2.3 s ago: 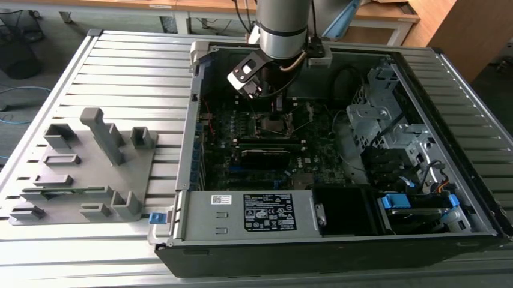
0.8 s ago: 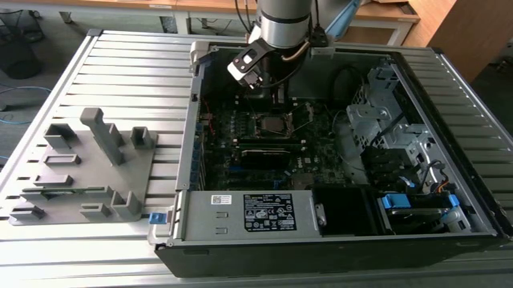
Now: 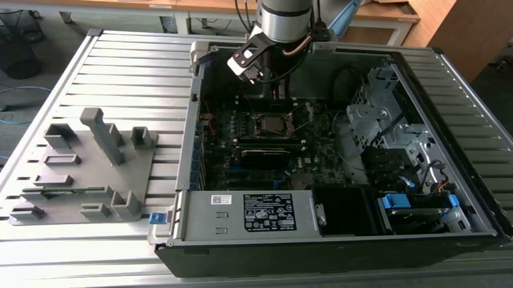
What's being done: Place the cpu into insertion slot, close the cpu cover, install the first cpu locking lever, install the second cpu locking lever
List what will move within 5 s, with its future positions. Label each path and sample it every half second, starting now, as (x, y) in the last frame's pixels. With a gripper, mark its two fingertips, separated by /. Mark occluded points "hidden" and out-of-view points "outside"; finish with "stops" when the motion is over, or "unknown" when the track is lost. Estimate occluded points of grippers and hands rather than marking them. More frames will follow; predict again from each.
gripper: (276, 119)/(276, 119) (276, 117)/(276, 117) (276, 116)/(276, 116) (277, 116)/(277, 116) (277, 116)/(277, 116) (277, 116)/(277, 116) (277, 115)/(277, 115) (280, 115)/(280, 115) (285, 115)/(285, 115) stops

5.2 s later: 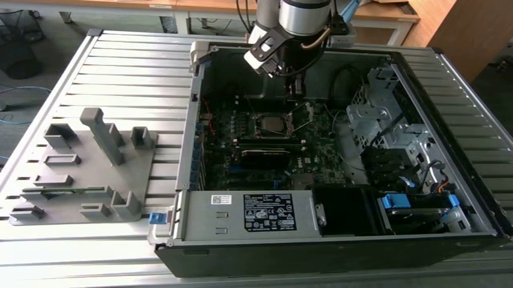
gripper: (288, 115)/(288, 115) (289, 115)/(289, 115) (292, 115)/(292, 115) (295, 115)/(295, 115) (296, 115)/(296, 115) (296, 115)/(296, 115) (298, 115)/(298, 115) (300, 115)/(300, 115) (303, 115)/(303, 115) (307, 115)/(307, 114) (311, 115)/(311, 114)

